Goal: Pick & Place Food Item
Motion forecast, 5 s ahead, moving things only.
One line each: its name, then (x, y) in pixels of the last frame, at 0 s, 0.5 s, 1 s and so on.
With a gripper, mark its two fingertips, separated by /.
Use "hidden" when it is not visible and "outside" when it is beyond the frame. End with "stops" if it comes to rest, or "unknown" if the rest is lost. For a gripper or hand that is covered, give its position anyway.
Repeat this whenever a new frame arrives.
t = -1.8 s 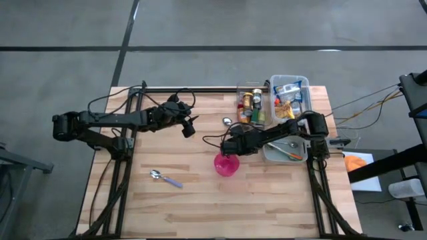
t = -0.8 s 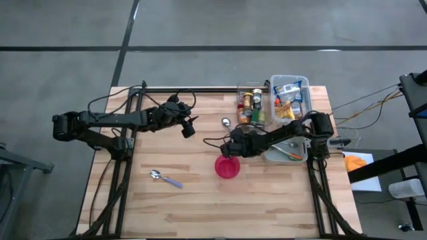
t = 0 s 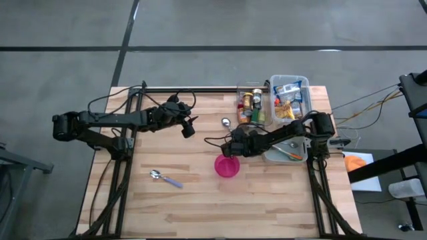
spoon with pale green handle: (233, 134) (232, 135) (231, 134) (230, 132) (230, 129) (255, 142) (283, 151) (281, 150) (281, 148) stops
robot's right gripper: (232, 141)/(236, 139) (233, 141)/(234, 140) (233, 141)/(234, 140) (232, 139)/(234, 138) (232, 136)/(233, 135) (259, 148)/(260, 147) (291, 156)/(292, 154) (293, 151)/(294, 149) (287, 148)/(288, 146) (283, 150)/(286, 147) (278, 154)/(285, 146)

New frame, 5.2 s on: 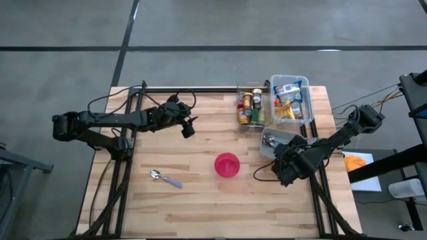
robot's left gripper: (193, 108)/(197, 116) (193, 108)/(197, 116) (193, 108)/(197, 116) (193, 108)/(197, 116) (193, 108)/(197, 116) (193, 108)/(198, 116) (193, 130)/(198, 134) (177, 157)/(183, 160) (160, 169)/(168, 171) (148, 168)/(157, 170) (148, 173)/(157, 174)
robot's right gripper: (277, 155)/(284, 146) (266, 156)/(273, 147) (250, 165)/(253, 153) (248, 162)/(249, 150) stops

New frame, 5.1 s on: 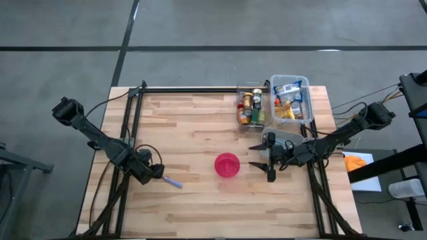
spoon with lavender handle: (166, 179) (169, 180) (173, 182) (176, 182) (184, 176) (196, 166) (219, 155) (241, 144) stops
robot's left gripper: (149, 174)/(157, 175) (154, 173)/(161, 175) (160, 174)/(162, 174) (164, 173)/(164, 173) (170, 167)/(170, 167) (181, 156)/(181, 156) (204, 143)/(204, 143) (230, 133)/(230, 133) (234, 137)/(234, 137) (233, 137)/(233, 137) (230, 140)/(230, 140)

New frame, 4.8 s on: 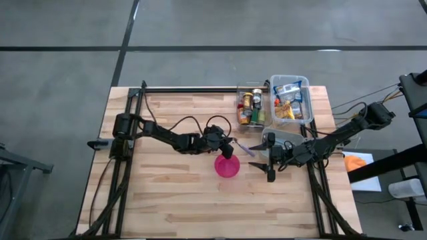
robot's left gripper: (231, 139)/(231, 139) (226, 140)/(226, 140) (225, 141)/(226, 142) (223, 140)/(228, 143) (221, 135)/(228, 141) (199, 120)/(205, 126) (180, 122)/(184, 130) (180, 123)/(184, 131) stops

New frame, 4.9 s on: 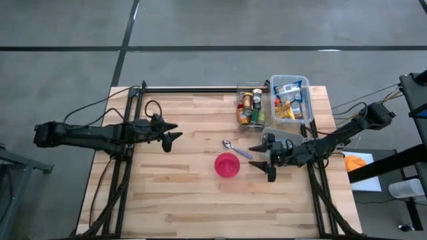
robot's right gripper: (248, 162)/(249, 150) (241, 148)/(246, 138) (229, 139)/(238, 133) (219, 140)/(230, 136) (219, 144)/(230, 140) (224, 146)/(235, 143) (225, 145)/(235, 142) (220, 142)/(230, 139) (223, 143)/(233, 140) (226, 142)/(230, 141) (228, 142)/(228, 141)

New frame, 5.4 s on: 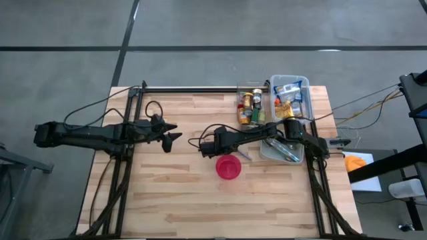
robot's right gripper: (227, 142)/(228, 141) (227, 141)/(227, 141) (228, 143)/(228, 143) (239, 150)/(239, 149) (257, 148)/(257, 148) (268, 147)/(268, 147) (269, 141)/(270, 141) (269, 138)/(270, 137) (265, 141)/(269, 137) (263, 142)/(270, 136) (256, 144)/(262, 137)

